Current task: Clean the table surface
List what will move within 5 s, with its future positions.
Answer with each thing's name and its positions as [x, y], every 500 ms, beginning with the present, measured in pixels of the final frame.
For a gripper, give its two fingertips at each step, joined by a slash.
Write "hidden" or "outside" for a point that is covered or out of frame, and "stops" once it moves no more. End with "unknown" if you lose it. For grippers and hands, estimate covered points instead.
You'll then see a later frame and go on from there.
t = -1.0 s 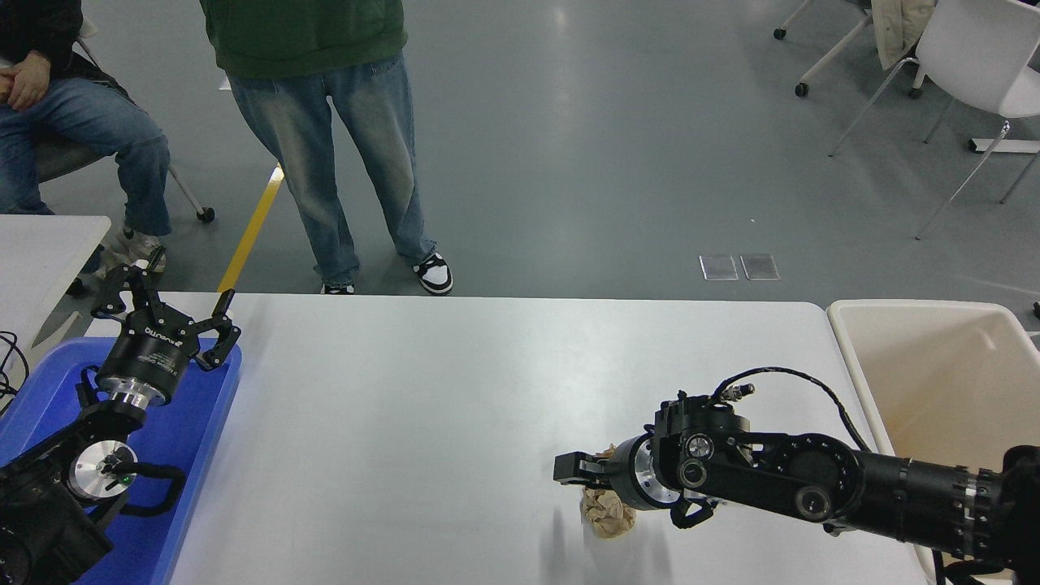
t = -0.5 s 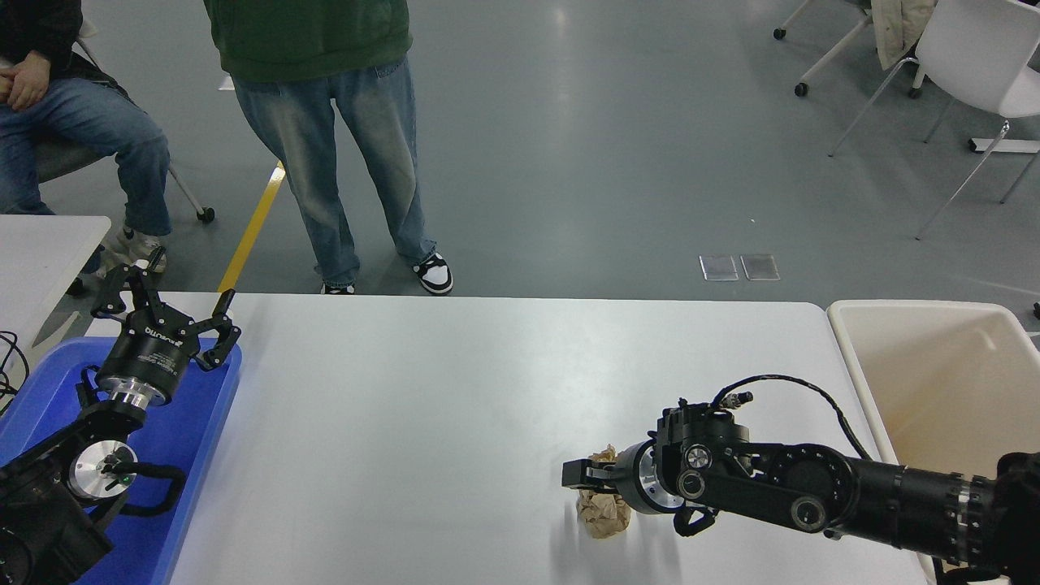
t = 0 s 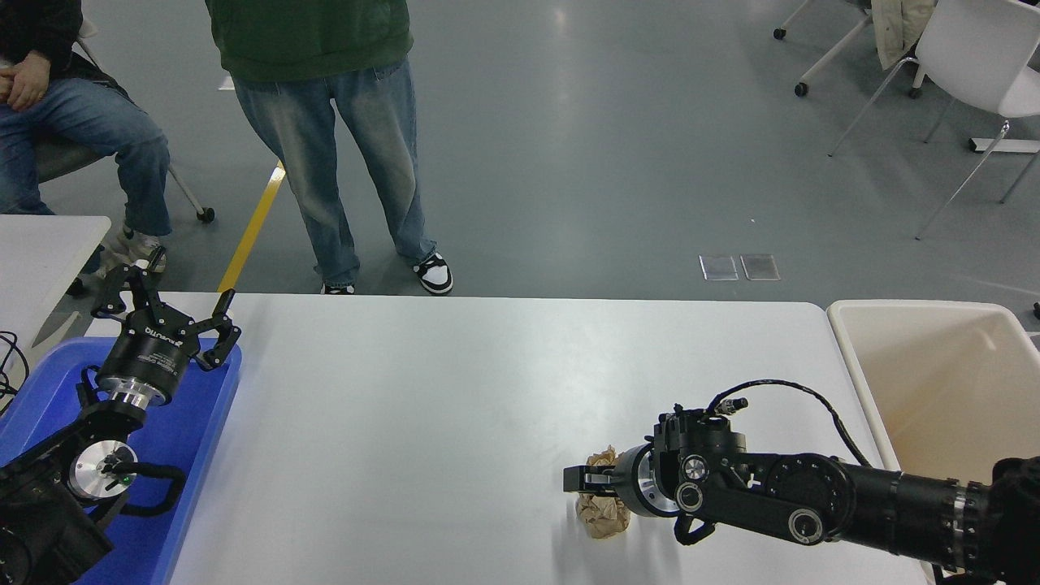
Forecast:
crumpled brown paper: [605, 494] [605, 494] [595, 496] [590, 458] [607, 387] [682, 332] [792, 295] [906, 337] [992, 417] [992, 410] [986, 372]
robot's right gripper: [567, 483]/[628, 488] [577, 499]/[595, 500] [579, 501]/[579, 501] [569, 468]/[569, 468] [585, 385]/[585, 385] [641, 310]/[641, 310] [784, 277]/[784, 277] [920, 328]/[920, 328] [1008, 413]/[1008, 413] [1003, 423]/[1003, 423] [979, 356]/[979, 356]

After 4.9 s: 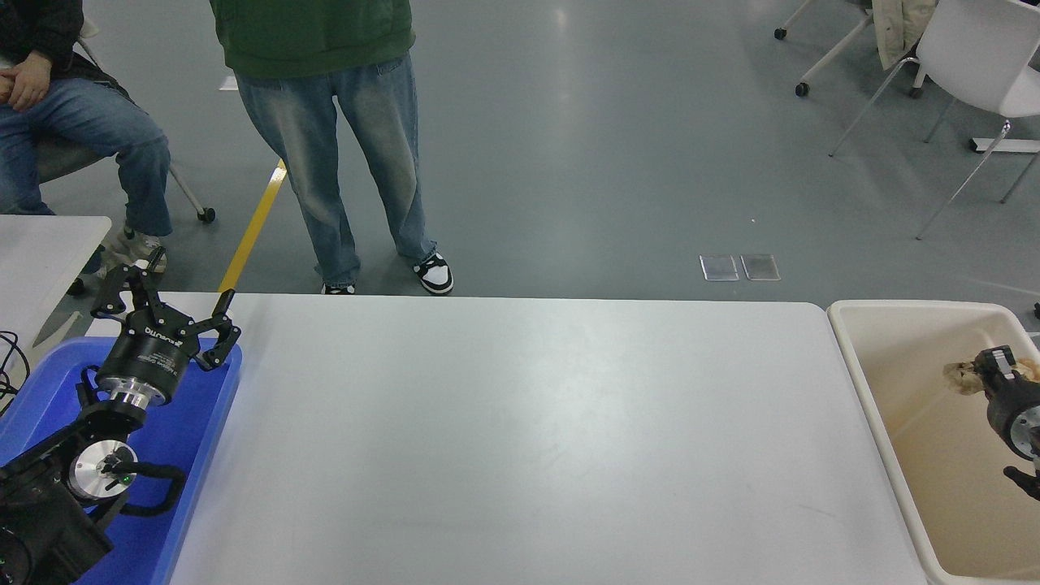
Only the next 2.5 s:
crumpled brown paper: [985, 375] [991, 353] hidden hidden hidden hidden
robot's right gripper: [982, 360]/[982, 360] [988, 316]/[1003, 374] [1010, 332]/[1025, 391] outside outside/[1012, 356] [956, 248]/[891, 293]

